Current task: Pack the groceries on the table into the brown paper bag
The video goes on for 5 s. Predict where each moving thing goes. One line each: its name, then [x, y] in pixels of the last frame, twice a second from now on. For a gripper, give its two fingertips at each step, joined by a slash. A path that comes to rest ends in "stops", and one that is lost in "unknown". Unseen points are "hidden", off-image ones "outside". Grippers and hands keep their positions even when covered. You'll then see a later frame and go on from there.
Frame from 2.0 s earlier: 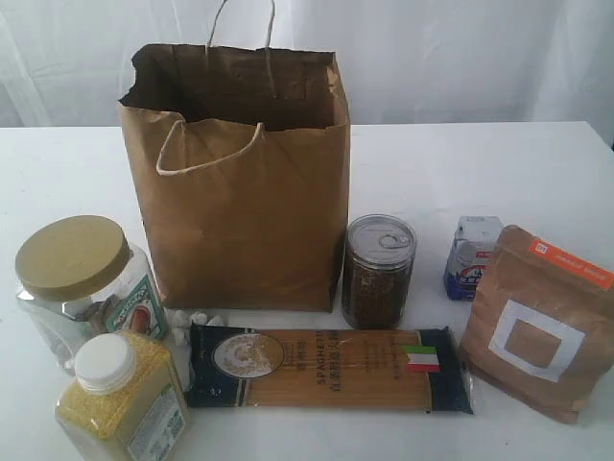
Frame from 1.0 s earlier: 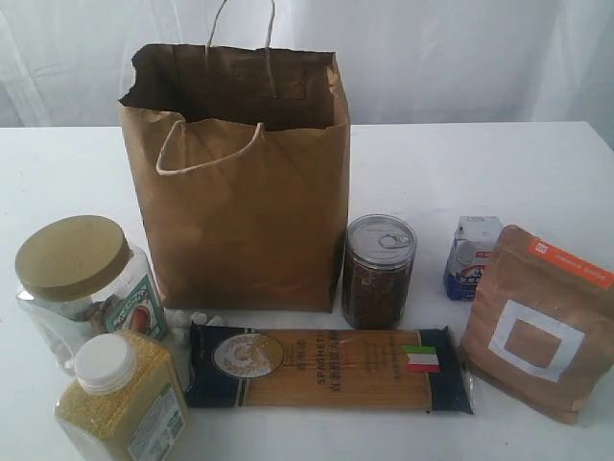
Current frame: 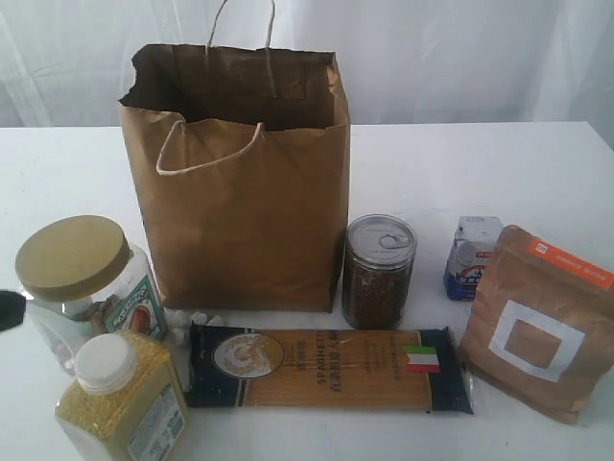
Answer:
yellow grain bottle with white cap: [123, 403] [123, 403] [123, 403] [123, 403] [123, 401] [122, 396] [96, 345] [90, 120] [213, 12] [185, 31] [194, 70]
robot's left gripper: [16, 301]/[19, 302] outside/[1, 302] [78, 290]/[93, 300] [50, 367]/[140, 411] [87, 373]/[170, 416] [98, 378]/[148, 412] [82, 329]/[137, 357] outside/[60, 1] outside outside [170, 30]/[226, 51]

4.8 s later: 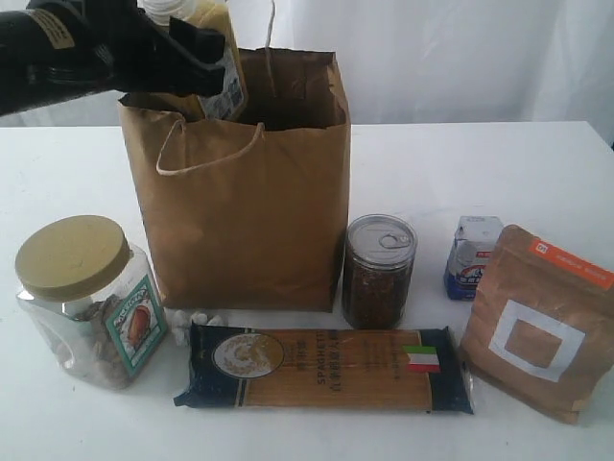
yellow grain bottle with white cap: [195, 60] [192, 86] hidden hidden hidden hidden hidden hidden hidden hidden hidden
brown paper bag: [240, 179] [240, 180] [245, 173] [249, 169] stops
robot's left gripper: [170, 22]/[227, 35] [170, 65]/[223, 85] [165, 36]/[229, 67] [165, 37]/[229, 68] outside outside outside outside outside outside outside
robot's right gripper: outside outside outside outside outside outside outside outside outside outside [565, 152]/[565, 152]

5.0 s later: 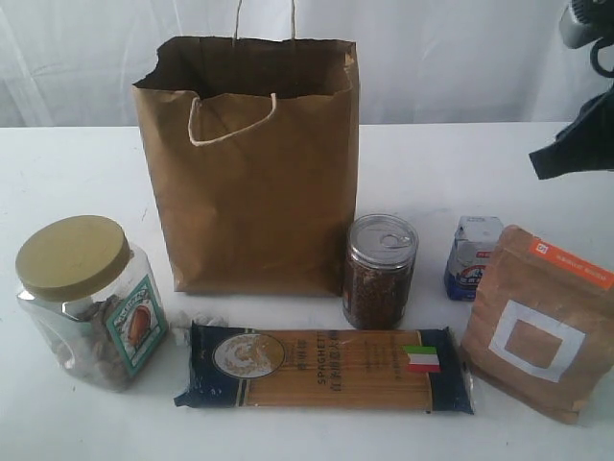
dark can with silver lid: [378, 273] [378, 273] [377, 273] [378, 274] [391, 275] [401, 277] [401, 277] [401, 277] [401, 277] [402, 277] [407, 277]
robot's right gripper: [565, 152]/[565, 152] [399, 173]/[399, 173] [377, 242]/[406, 202] [339, 254]/[375, 223] [354, 261]/[387, 225] [368, 240]/[400, 199] [375, 247]/[405, 202] [388, 280]/[408, 218] [440, 299]/[428, 227] [414, 315]/[397, 245] [394, 319]/[384, 264]

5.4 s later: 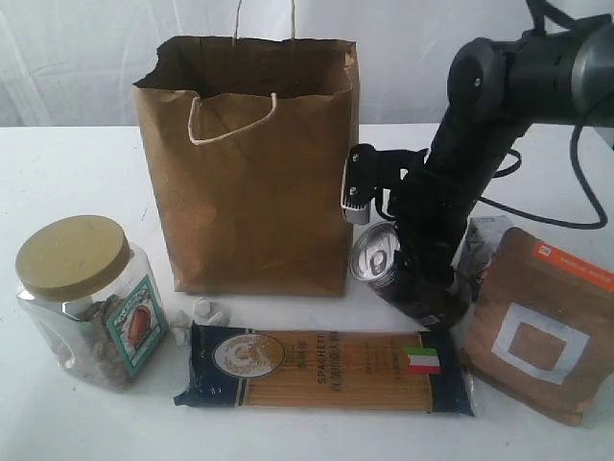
dark can with silver lid: [411, 277] [351, 178] [315, 119] hidden hidden [289, 40] [304, 66] [313, 82] [310, 97] [305, 120] hidden
robot's right gripper: [396, 300]/[399, 247] [401, 222]/[432, 170] outside outside outside [267, 32]/outside [297, 78]/[340, 41] [295, 83]/[338, 47] [293, 88]/[338, 58] [283, 83]/[348, 44] [292, 39]/outside

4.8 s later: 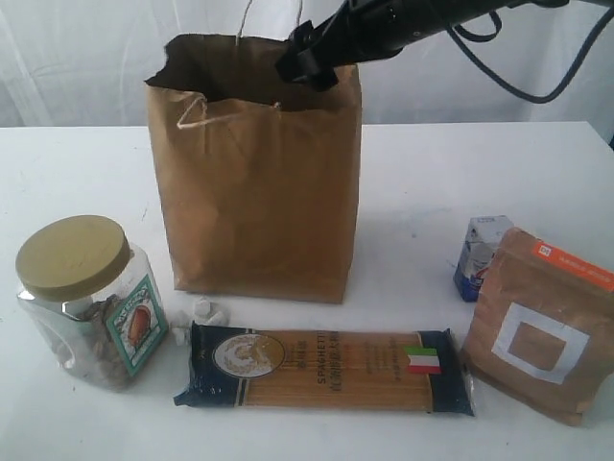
robot's left gripper: outside outside outside outside outside outside [4, 256]/[6, 260] outside outside [44, 181]/[46, 181] [103, 216]/[104, 217]
robot's right gripper: [283, 68]/[350, 28] [340, 114]/[390, 45] [367, 245]/[422, 197] [422, 221]/[425, 219] [483, 157]/[483, 157] [454, 171]/[454, 171] [300, 209]/[300, 209] [176, 337]/[176, 337] [155, 350]/[155, 349] stops

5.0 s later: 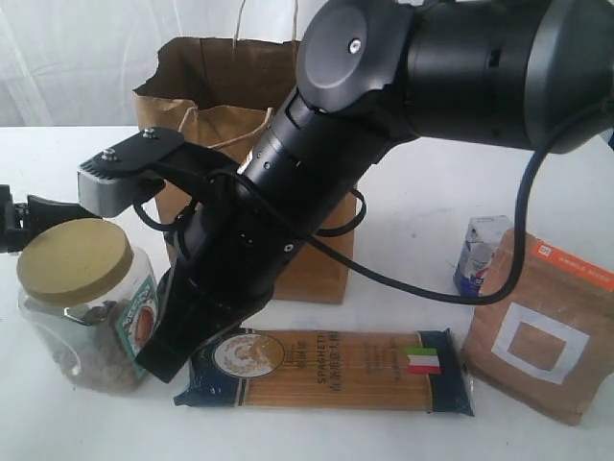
clear nut jar with gold lid: [90, 305] [94, 330] [94, 330] [94, 330] [99, 332] [101, 333] [108, 325] [119, 310] [121, 307] stops
robot's left gripper: [103, 216]/[104, 217] [87, 278]/[87, 279] [23, 278]/[24, 281] outside/[11, 335] outside/[23, 339] [23, 288]/[38, 371] [36, 303]/[65, 362] [63, 288]/[93, 327] [34, 303]/[61, 360] [60, 286]/[67, 324] [58, 263]/[77, 308]
robot's right gripper: [156, 353]/[156, 353] [162, 373]/[162, 372] [162, 365]/[162, 365] [188, 350]/[188, 349] [186, 344]/[186, 344] [183, 337]/[183, 337] [183, 336]/[183, 336] [188, 357]/[188, 357] [168, 294]/[168, 294] [169, 298]/[169, 298] [172, 310]/[173, 310]

